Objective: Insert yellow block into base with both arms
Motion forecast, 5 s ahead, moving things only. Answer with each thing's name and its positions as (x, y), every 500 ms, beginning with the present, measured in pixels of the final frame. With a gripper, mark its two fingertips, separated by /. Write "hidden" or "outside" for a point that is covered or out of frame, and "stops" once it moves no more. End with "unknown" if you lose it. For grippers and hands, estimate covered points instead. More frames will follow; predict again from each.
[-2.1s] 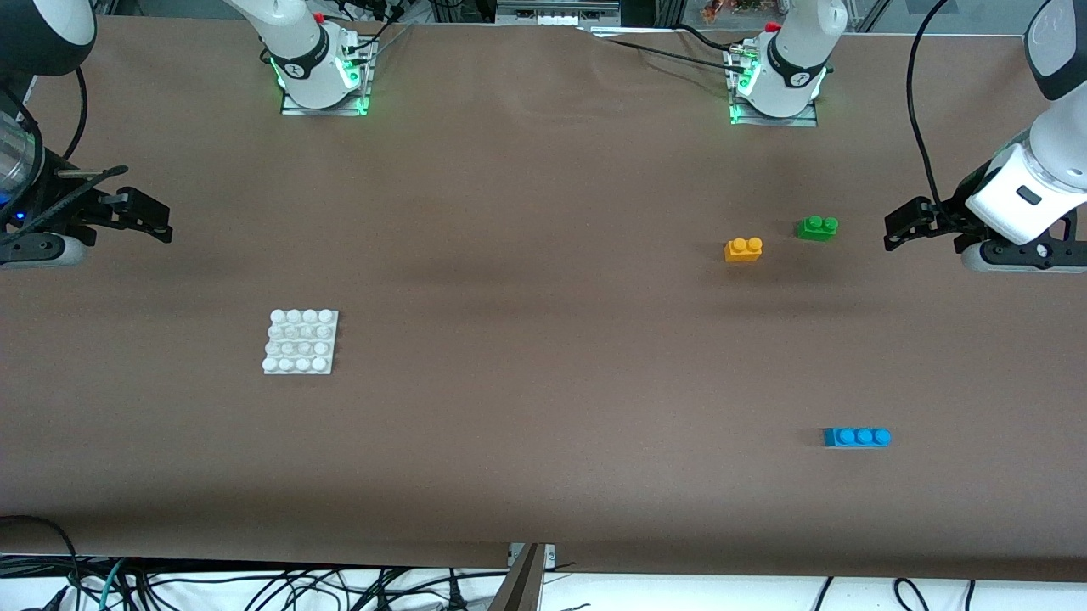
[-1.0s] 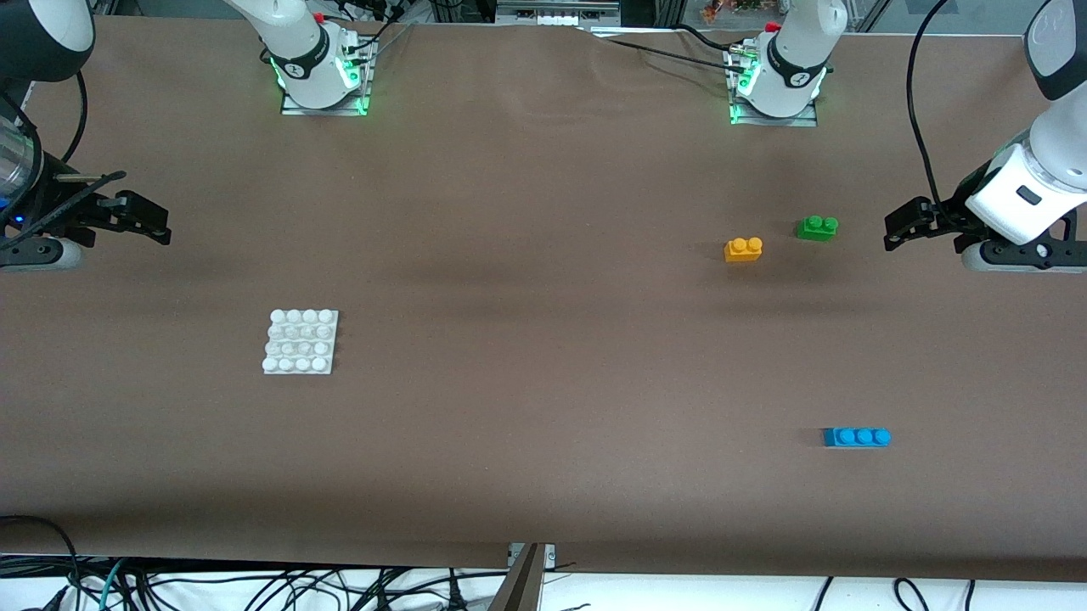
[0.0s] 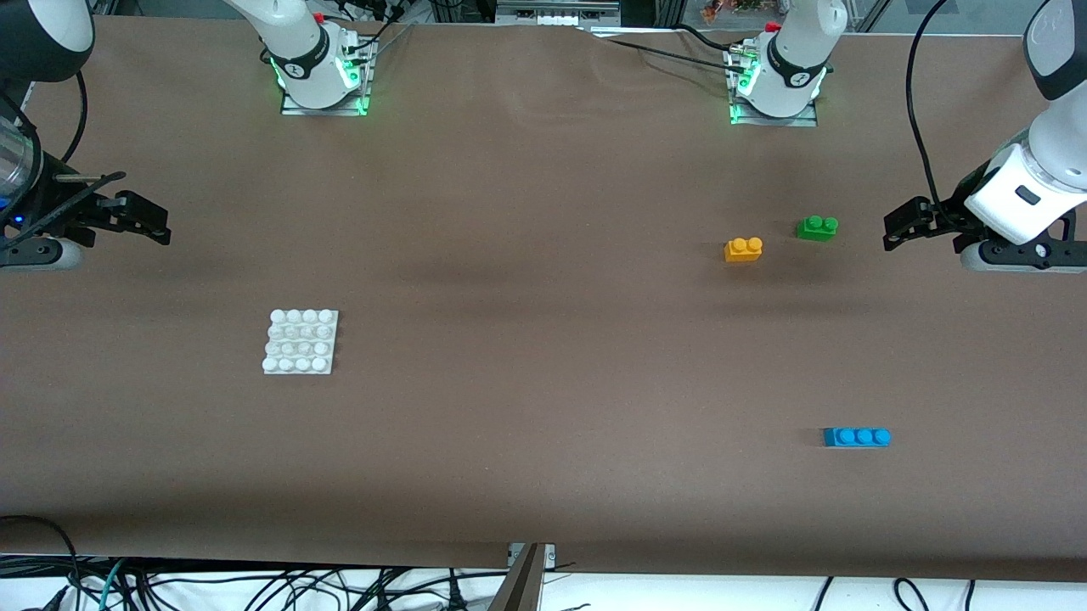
robot's right gripper: (97, 240)/(165, 238) (97, 240)/(165, 238) (97, 240)/(165, 238) (101, 243)/(168, 240) (110, 251)/(175, 249) (156, 298)/(213, 298) (207, 341)/(256, 343) (243, 343)/(287, 345) (248, 341)/(291, 343) (251, 340)/(293, 343) (256, 344)/(294, 346)

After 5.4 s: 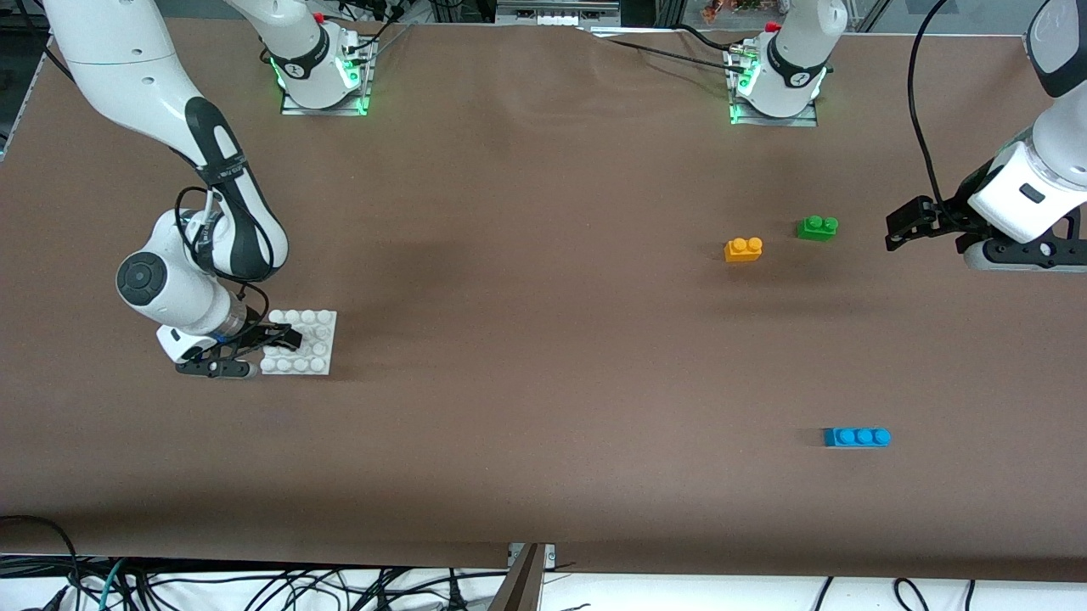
white studded base: (299, 343) (324, 344) (349, 344) (379, 346) (386, 349) (403, 348) (432, 348) (468, 349) (508, 350) (550, 336) (576, 326)
robot's right gripper: (259, 344)/(294, 347) (267, 345)/(302, 346) (302, 344)/(336, 348) (344, 342)/(378, 348) (349, 345)/(380, 351) (368, 343)/(391, 350) (391, 341)/(415, 349) (436, 342)/(459, 350) (476, 342)/(498, 350) (517, 332)/(539, 340) (546, 323)/(568, 331)

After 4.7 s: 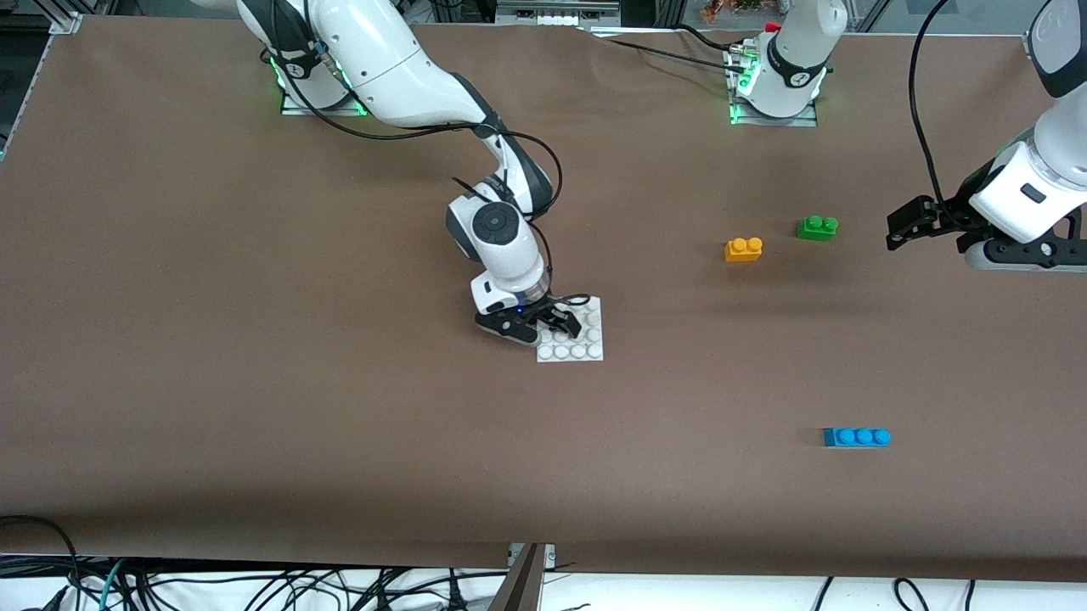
white studded base: (569, 329) (581, 323) (594, 317) stops
robot's left gripper: (891, 243)/(956, 245) (891, 243)/(956, 245) (891, 243)/(956, 245) (879, 234)/(941, 236) (821, 217)/(880, 223) (772, 221)/(825, 227) (739, 228)/(786, 232) (720, 241)/(764, 246) stops
robot's right gripper: (535, 327)/(557, 334) (557, 315)/(580, 323) (560, 317)/(584, 325) (492, 334)/(538, 350) (285, 325)/(338, 333) (163, 245)/(220, 252) (146, 230)/(207, 234) (134, 231)/(197, 234) (123, 232)/(187, 236) (124, 245)/(187, 249) (123, 248)/(186, 252)

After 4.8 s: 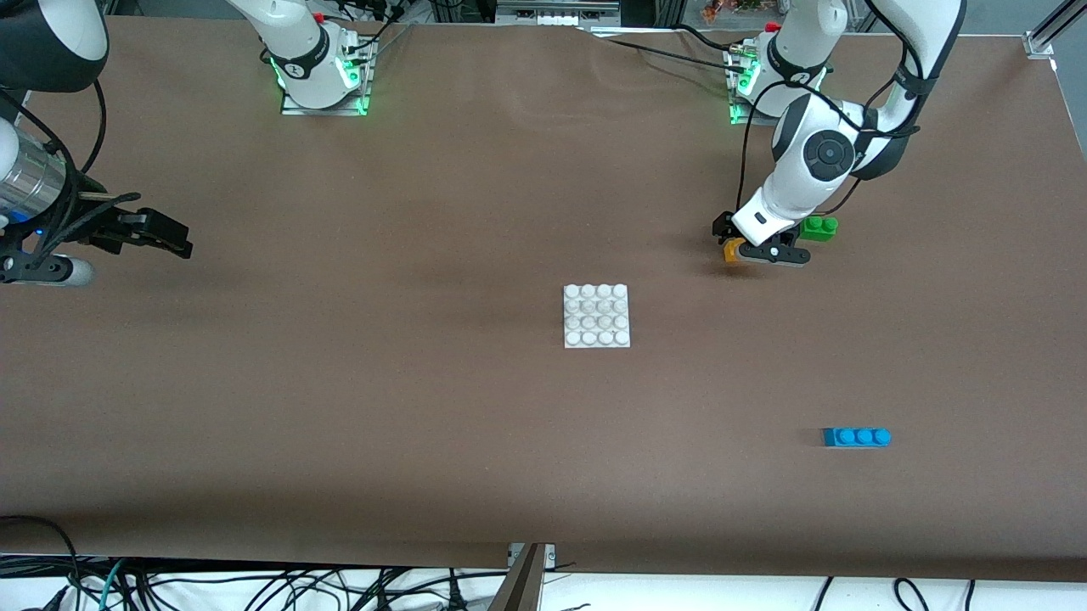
yellow block: (742, 249) (741, 250) (742, 252) (749, 251) (745, 255) (727, 263) hidden (607, 293) (604, 304) stops
robot's left gripper: (721, 240)/(764, 245) (727, 241)/(759, 245) (730, 243)/(758, 246) (741, 242)/(770, 245) (747, 242)/(780, 246) (684, 254)/(719, 260) (599, 266)/(631, 272) (591, 281)/(622, 286) (584, 292)/(613, 296) stops

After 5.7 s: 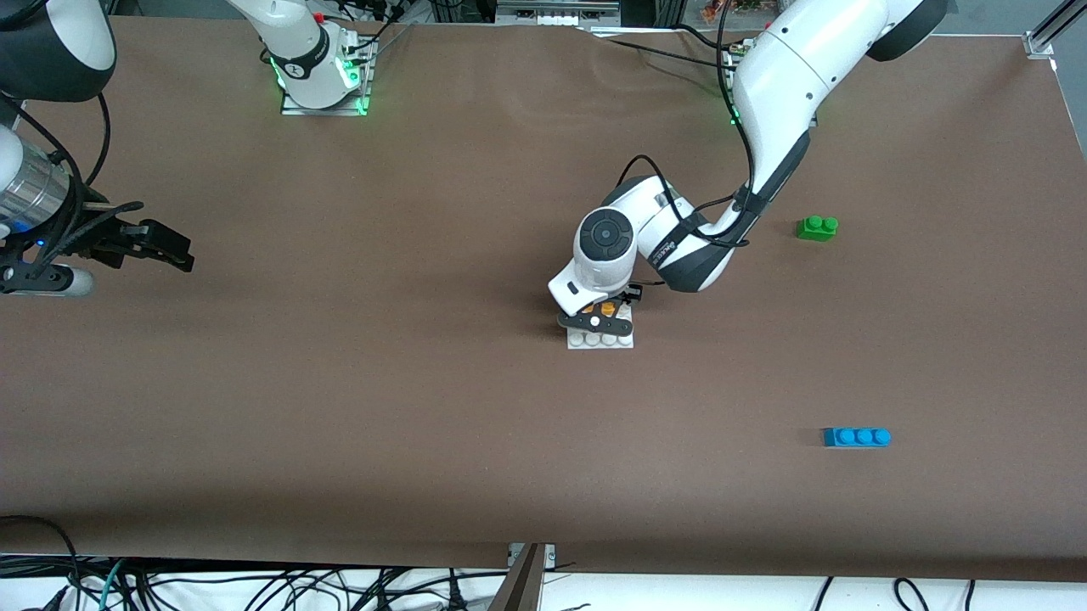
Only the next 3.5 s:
robot's left gripper: (585, 296)/(615, 300) (583, 296)/(629, 301) (637, 262)/(693, 259) (748, 266)/(812, 266) (861, 263)/(926, 267) (871, 228)/(937, 233) stops

